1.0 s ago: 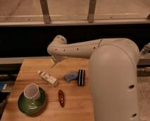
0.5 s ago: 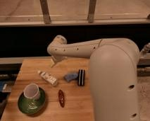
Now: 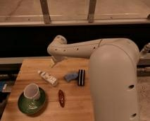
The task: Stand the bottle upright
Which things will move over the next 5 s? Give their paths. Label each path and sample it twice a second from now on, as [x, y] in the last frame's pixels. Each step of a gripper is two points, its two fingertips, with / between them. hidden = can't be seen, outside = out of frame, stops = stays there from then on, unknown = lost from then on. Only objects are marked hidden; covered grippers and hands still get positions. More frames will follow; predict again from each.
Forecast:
robot's right gripper: [52, 67]/[64, 59] [52, 67]/[64, 59] [52, 67]/[64, 59] [52, 67]/[64, 59] [50, 64]/[62, 56] [36, 68]/[46, 57] [33, 70]/[43, 59] [31, 74]/[40, 63] [32, 77]/[42, 66] [35, 79]/[44, 69] [36, 79]/[46, 70]

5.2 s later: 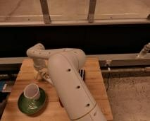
small white plastic bottle: [48, 78] [48, 78] [49, 78] [48, 76] [47, 74] [47, 69] [46, 65] [47, 63] [49, 64] [51, 64] [51, 65]
robot's right gripper: [36, 79]/[46, 70] [37, 79]/[46, 71] [40, 78]/[44, 74] [42, 74]/[42, 73] [42, 70]/[43, 70] [44, 65]/[44, 64] [43, 60]/[44, 60] [42, 58]/[43, 58] [43, 59]/[44, 58] stops

